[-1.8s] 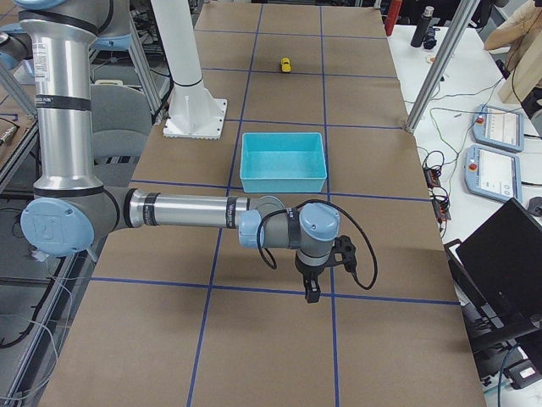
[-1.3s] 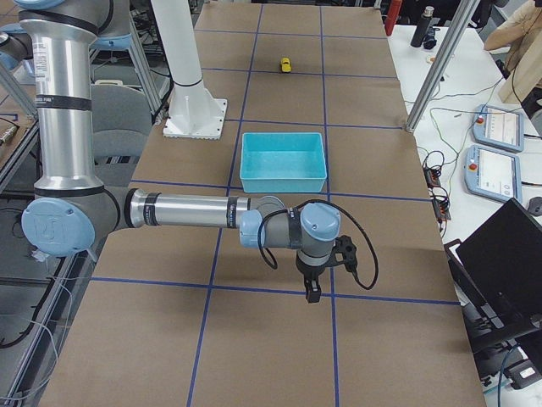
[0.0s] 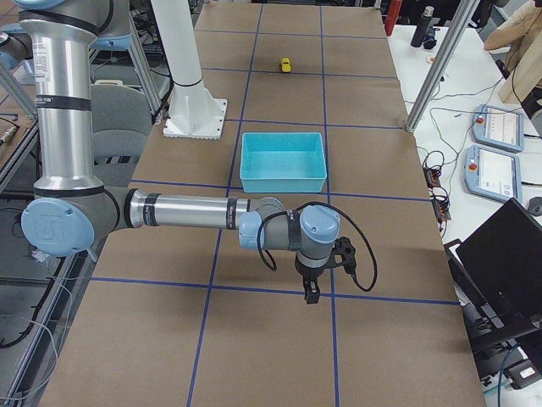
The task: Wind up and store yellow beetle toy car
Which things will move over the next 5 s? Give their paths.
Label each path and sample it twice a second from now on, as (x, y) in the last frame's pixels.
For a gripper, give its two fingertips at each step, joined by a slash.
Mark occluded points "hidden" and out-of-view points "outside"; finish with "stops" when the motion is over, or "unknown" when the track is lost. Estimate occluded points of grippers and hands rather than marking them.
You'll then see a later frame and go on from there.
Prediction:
robot's left gripper: outside outside outside outside (315, 26)/(302, 32) (311, 42)/(295, 45) (301, 55)/(284, 55) (297, 58)/(281, 57) (297, 62)/(281, 62) stops

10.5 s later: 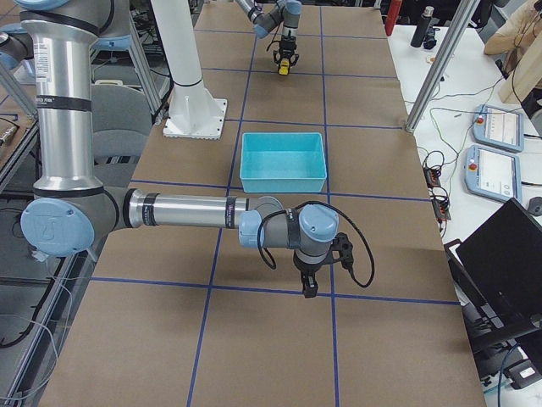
yellow beetle toy car: (284, 67) (282, 63) (283, 61) (282, 70) (281, 82) (280, 94) (279, 104) stops
robot's left gripper: (288, 73)/(279, 71) (286, 69)/(278, 68) (289, 61)/(281, 60) (295, 46)/(281, 44) (296, 42)/(282, 40) (297, 41)/(283, 39) (304, 36)/(290, 34) (313, 29)/(299, 30) (316, 21)/(306, 24) (319, 8)/(311, 14) outside/(311, 7)
robot's right gripper: (300, 262)/(306, 291) (301, 262)/(306, 291) (300, 262)/(305, 291) (296, 265)/(300, 294) (296, 264)/(300, 294) (296, 265)/(300, 294) (296, 264)/(300, 294) (296, 264)/(301, 293) (299, 256)/(305, 284) (308, 227)/(320, 252) (306, 176)/(323, 192)

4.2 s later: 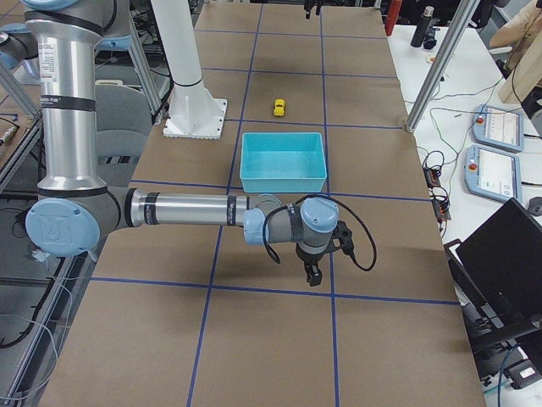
robot's left gripper: (318, 16)/(308, 19) (318, 5)/(312, 12) outside/(309, 3) outside outside stops
robot's right gripper: (302, 252)/(310, 279) (308, 204)/(322, 226) (306, 158)/(325, 171) (303, 119)/(323, 125) (295, 120)/(316, 123) (296, 124)/(317, 128) (301, 122)/(323, 126) (293, 118)/(313, 124) (280, 101)/(298, 107) (275, 96)/(292, 102) (271, 96)/(288, 101)

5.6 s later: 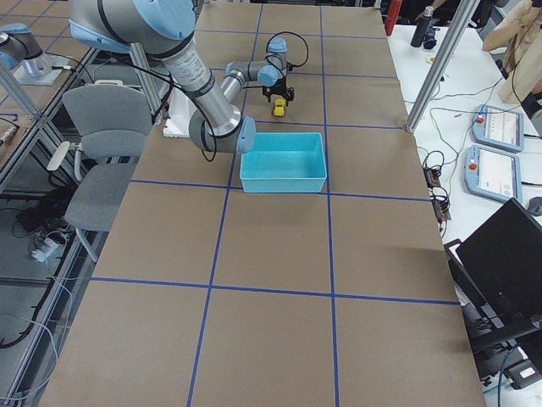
yellow beetle toy car: (279, 108) (278, 106) (277, 105) (277, 111) (278, 124) (278, 137) (279, 149) (280, 158) (280, 163) stops
robot's right gripper: (271, 102)/(287, 106) (271, 104)/(286, 107) (273, 106)/(284, 108) (275, 97)/(284, 99) (278, 107)/(288, 110) (270, 138)/(282, 139) (276, 152)/(287, 153) (276, 161)/(286, 163) (275, 162)/(286, 163) (274, 152)/(295, 155) (289, 174)/(312, 183)

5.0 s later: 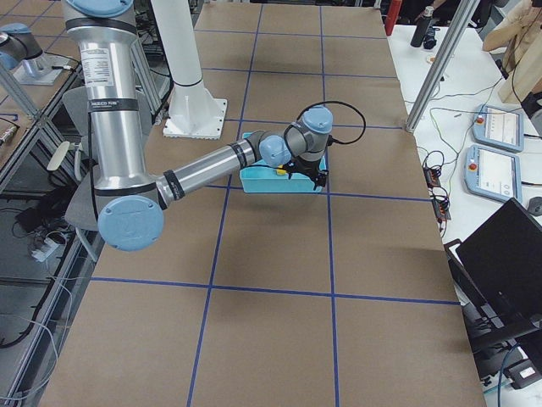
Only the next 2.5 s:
robot's right gripper: (291, 178)/(314, 188) (302, 219)/(318, 242) (300, 260)/(304, 290) (308, 269)/(304, 299) (307, 272)/(302, 302) (311, 270)/(307, 300)

